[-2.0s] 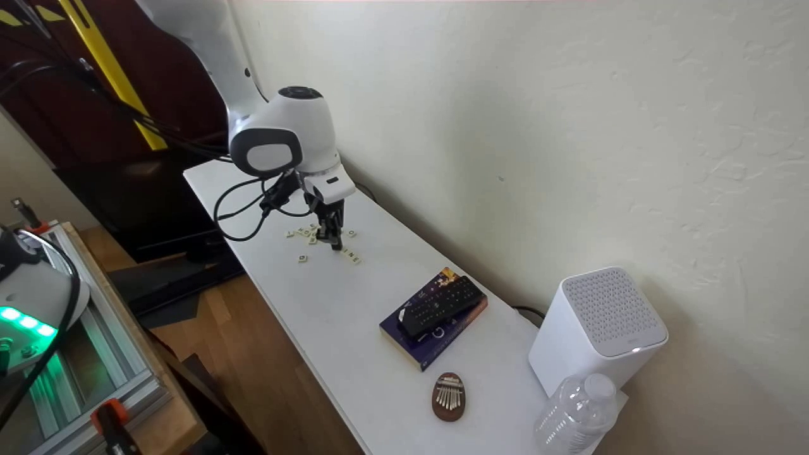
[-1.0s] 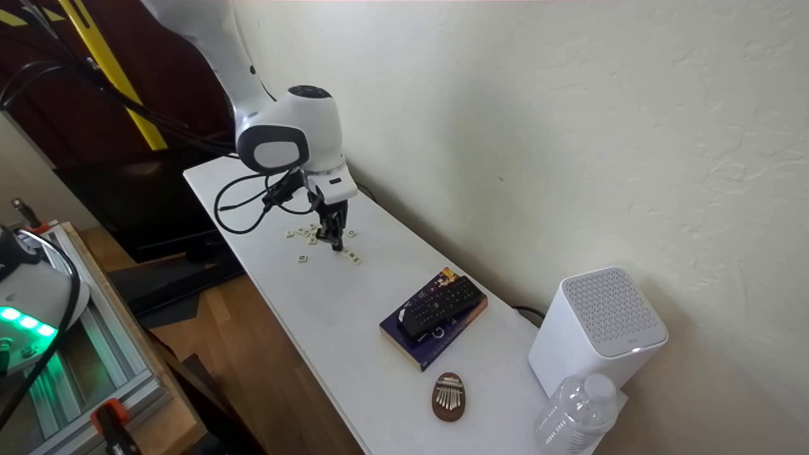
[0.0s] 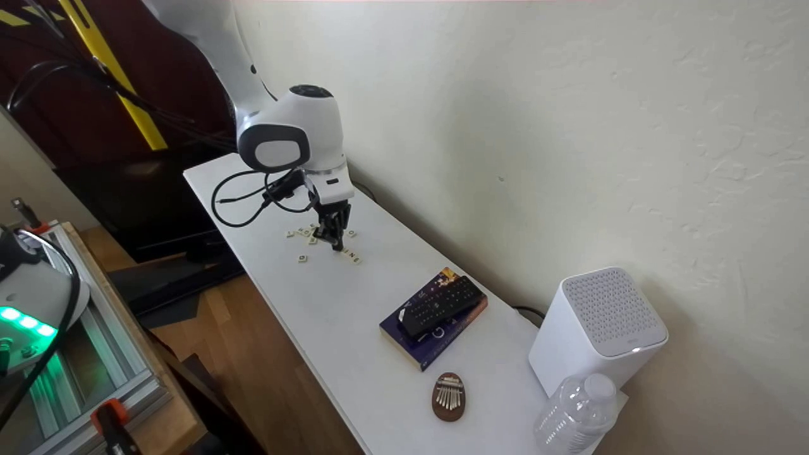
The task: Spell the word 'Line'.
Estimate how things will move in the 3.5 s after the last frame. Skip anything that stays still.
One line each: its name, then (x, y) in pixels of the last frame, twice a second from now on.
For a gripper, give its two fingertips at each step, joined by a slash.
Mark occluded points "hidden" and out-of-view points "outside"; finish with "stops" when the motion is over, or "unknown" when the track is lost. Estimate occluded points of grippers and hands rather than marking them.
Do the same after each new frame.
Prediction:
gripper: (338, 250)/(338, 250) (338, 250)/(339, 250) (340, 250)/(340, 250) (340, 245)/(340, 244) (340, 240)/(340, 240) (339, 243)/(339, 243) (336, 245)/(335, 239) (332, 249)/(327, 227)

